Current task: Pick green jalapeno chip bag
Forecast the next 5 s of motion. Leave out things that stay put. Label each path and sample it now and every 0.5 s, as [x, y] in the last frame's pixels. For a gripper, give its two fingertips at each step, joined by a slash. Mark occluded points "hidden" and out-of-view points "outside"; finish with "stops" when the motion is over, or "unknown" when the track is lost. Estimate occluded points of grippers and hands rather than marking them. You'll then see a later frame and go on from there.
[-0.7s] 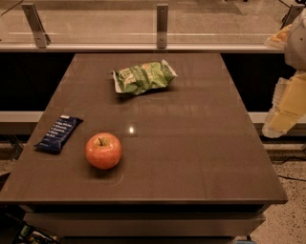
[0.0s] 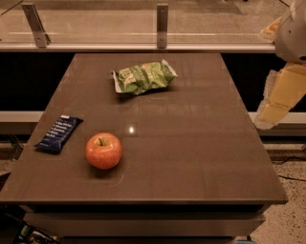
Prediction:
robot gripper with yellow fingers: [262, 127]/[260, 36] [247, 114]/[245, 26] [229, 105]/[224, 21] [214, 102]/[210, 24] [201, 100]/[197, 29] [192, 100]/[189, 34] [184, 98]/[181, 37] [176, 96]/[174, 39] [169, 94]/[166, 41] [165, 95]/[163, 46] [163, 95]/[161, 51]

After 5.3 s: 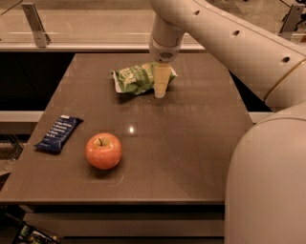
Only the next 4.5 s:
green jalapeno chip bag: [144, 78] [144, 79] [143, 80] [144, 79] [144, 78] [144, 77] [144, 76] [145, 74] [145, 72] [149, 64]
robot gripper with yellow fingers: [159, 96]/[158, 54] [156, 98]/[155, 61] [154, 92]/[153, 66] [154, 88]/[153, 71] [154, 84]/[153, 75] [154, 84]/[153, 76] [154, 82]/[154, 74] [155, 80]/[154, 72] [156, 77]/[155, 70] [159, 70]/[157, 63]

